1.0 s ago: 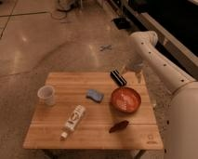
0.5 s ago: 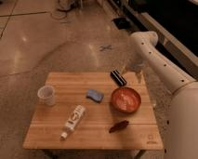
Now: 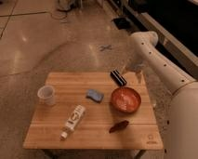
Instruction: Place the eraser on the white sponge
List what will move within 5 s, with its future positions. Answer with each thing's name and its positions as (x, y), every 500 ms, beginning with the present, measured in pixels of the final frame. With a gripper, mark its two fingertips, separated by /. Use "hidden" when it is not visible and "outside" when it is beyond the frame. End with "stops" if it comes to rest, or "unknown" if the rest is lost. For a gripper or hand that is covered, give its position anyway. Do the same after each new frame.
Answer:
robot's right gripper: (136, 82)/(118, 76) (136, 82)/(118, 76) (136, 82)/(118, 76) (131, 80)/(114, 76) (132, 76)/(116, 74) (130, 77)/(115, 76) (127, 79)/(113, 78) (128, 78)/(114, 78) (125, 82)/(111, 82) (122, 80)/(116, 80) (118, 77)/(117, 77)

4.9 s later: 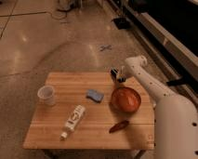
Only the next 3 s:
black eraser with white stripes: (118, 75) (114, 76) (108, 80) (102, 86) (98, 90) (96, 91) (95, 90)
robot's right gripper: (119, 77)/(118, 77) (115, 79)/(114, 79) (109, 83)/(108, 83) (104, 90)/(103, 90) (101, 93)/(99, 93) (101, 94)/(90, 96) (104, 89)/(87, 92)

